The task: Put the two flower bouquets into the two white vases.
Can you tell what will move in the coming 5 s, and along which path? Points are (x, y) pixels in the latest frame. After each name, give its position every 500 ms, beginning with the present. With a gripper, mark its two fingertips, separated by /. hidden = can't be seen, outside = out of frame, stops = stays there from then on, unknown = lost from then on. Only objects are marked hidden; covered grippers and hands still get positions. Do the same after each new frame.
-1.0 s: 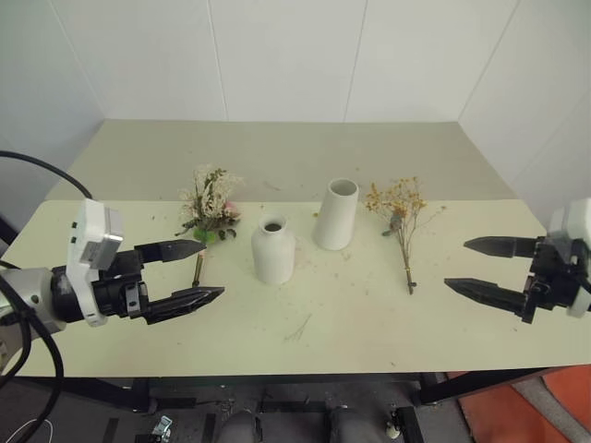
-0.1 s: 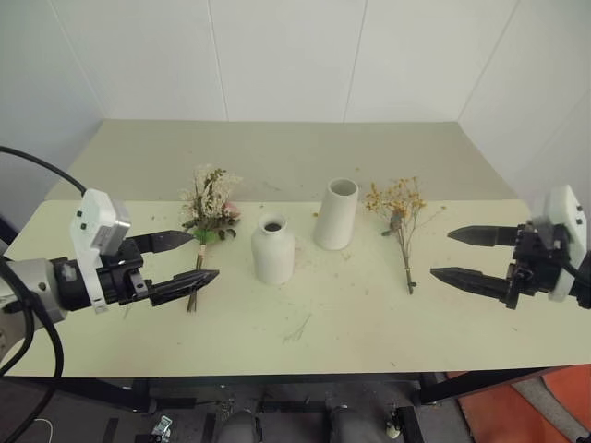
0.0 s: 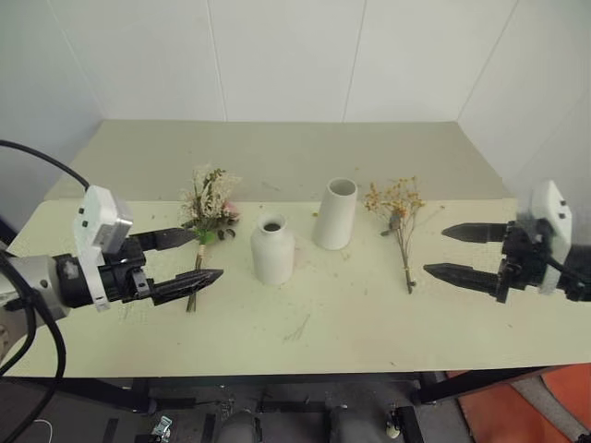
yellow dried flower bouquet: (399, 222) (399, 222) (394, 219) (393, 190) (387, 129) (364, 103) (342, 78) (339, 139) (349, 143) (351, 143) (356, 143)
left gripper: (199, 234)/(223, 271) (215, 222)/(232, 265) (218, 224)/(236, 268) (219, 222)/(236, 266) (216, 217)/(234, 261) (214, 215)/(232, 258) (211, 213)/(230, 256) (206, 217)/(227, 255) (185, 235)/(213, 256) (199, 249)/(217, 263) (208, 259)/(219, 266)
right gripper: (441, 232)/(423, 267) (402, 243)/(398, 250) (399, 245)/(396, 252) (402, 221)/(399, 227) (386, 181)/(383, 185) (361, 166)/(358, 171) (336, 152)/(332, 157) (356, 164)/(330, 181) (365, 198)/(344, 231) (357, 211)/(347, 254) (357, 210)/(347, 256)

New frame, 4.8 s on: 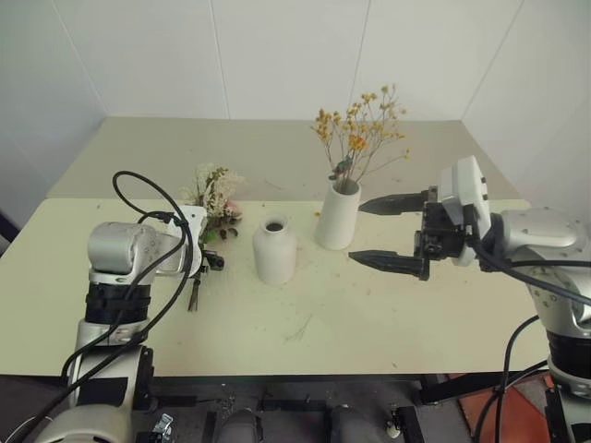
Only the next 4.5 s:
pink rose and cream bouquet: (210, 222) (206, 221) (234, 166) (262, 111) (275, 80) (269, 81) (272, 84) (281, 103) (300, 129) (328, 135)
left gripper: (211, 256)/(223, 264) (205, 264)/(212, 269) (234, 220)/(241, 224) (263, 175)/(270, 180) (278, 150)/(285, 155) (275, 154)/(281, 157) (278, 156)/(284, 159) (280, 167)/(291, 173) (259, 185)/(282, 197) (219, 201)/(248, 220)
right gripper: (357, 209)/(348, 254) (356, 213)/(346, 258) (362, 216)/(350, 260) (369, 220)/(354, 262) (373, 220)/(357, 262) (374, 221)/(357, 262) (373, 223)/(356, 264) (376, 221)/(358, 261) (379, 220)/(361, 258) (378, 219)/(361, 257)

